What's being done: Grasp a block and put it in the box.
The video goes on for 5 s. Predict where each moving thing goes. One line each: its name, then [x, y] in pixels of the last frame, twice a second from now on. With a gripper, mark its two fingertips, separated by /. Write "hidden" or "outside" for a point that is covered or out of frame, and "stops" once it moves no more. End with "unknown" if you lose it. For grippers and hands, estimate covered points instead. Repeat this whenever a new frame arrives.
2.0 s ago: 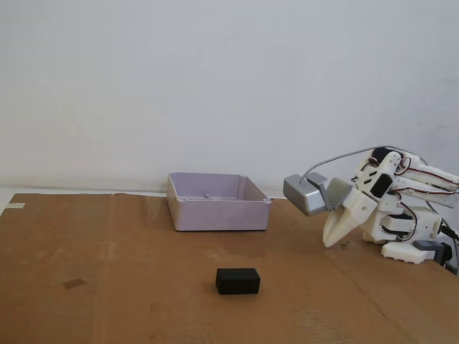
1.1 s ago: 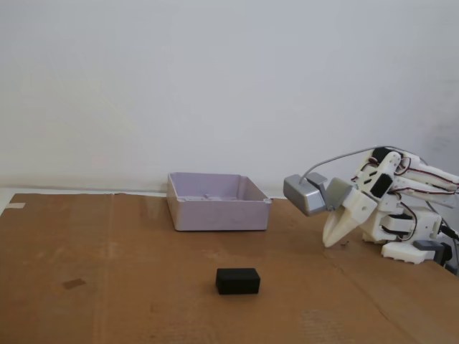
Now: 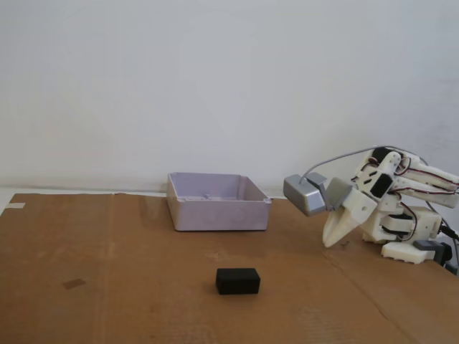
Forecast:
gripper: [325, 243]/[325, 243] [325, 243]/[325, 243] [325, 243]/[325, 243] [323, 243]/[323, 243] [328, 239]/[328, 239] [310, 225]/[310, 225] [302, 220]/[302, 220] [297, 215]/[297, 215] [293, 212]/[293, 212] [285, 225]/[285, 225] [270, 229]/[269, 229]

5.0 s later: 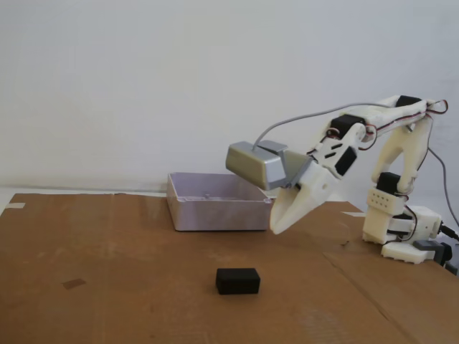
gripper: [270, 229]/[269, 229] [259, 228]/[259, 227] [262, 233]/[235, 205] [265, 247]/[226, 211] [265, 249]/[226, 213] [254, 257]/[213, 220] [255, 269]/[213, 236] [247, 274]/[204, 240] [251, 287]/[207, 257] [246, 293]/[202, 262] [234, 286]/[190, 254]

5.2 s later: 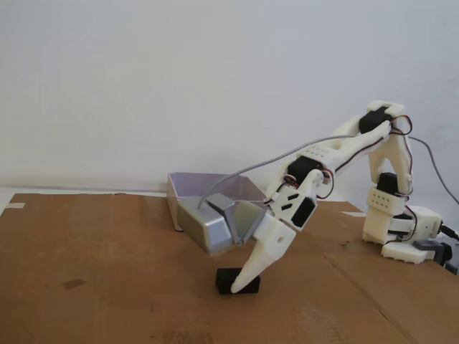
black block: [237, 281] [237, 281] [237, 281] [237, 281] [237, 281] [240, 284] [242, 283] [238, 271] [222, 224] [207, 177] [209, 165]
gripper: [232, 284]/[188, 252] [232, 284]/[188, 252] [232, 286]/[192, 257] [233, 291]/[209, 274] [233, 291]/[210, 275] [237, 293]/[223, 284] [237, 293]/[224, 285] [231, 278]/[219, 269] [209, 209]/[199, 195] [193, 163]/[186, 150] [203, 157]/[198, 146]

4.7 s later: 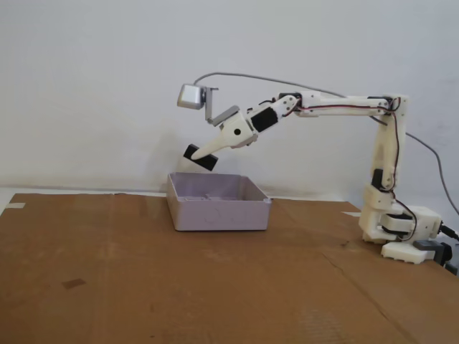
black block: [201, 158] [215, 170] [224, 177] [224, 179] [224, 187] [222, 191] [222, 192] [225, 197] [225, 197] [225, 198] [223, 201]
gripper: [193, 156]/[187, 143] [211, 167]/[206, 156] [216, 177]/[210, 167] [216, 177]/[209, 167] [214, 184]/[208, 174] [213, 192]/[206, 182] [213, 192]/[206, 182] [217, 199]/[210, 189] [217, 199]/[210, 189] [217, 199]/[209, 189] [217, 198]/[202, 178]

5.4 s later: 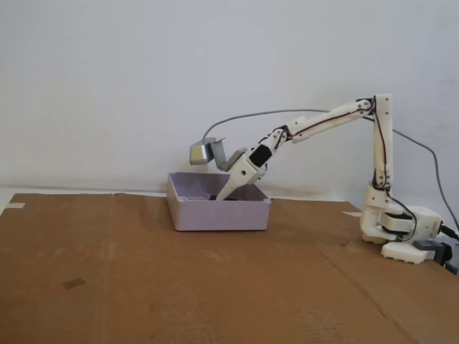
gripper: [217, 198]/[202, 178] [212, 172]/[200, 149] [211, 141]/[202, 114] [221, 105]/[217, 74] [228, 92]/[228, 84] [253, 111]/[253, 111] [276, 140]/[276, 140] [286, 159]/[286, 159] [288, 169]/[288, 169] [289, 187]/[289, 187] [304, 222]/[304, 222]

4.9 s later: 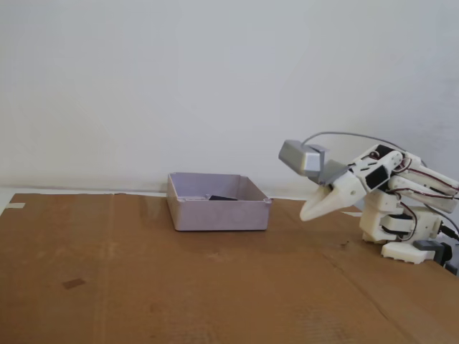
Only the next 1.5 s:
gripper: [300, 216]/[300, 216] [316, 235]/[316, 235] [323, 239]/[323, 239] [323, 240]/[323, 240]

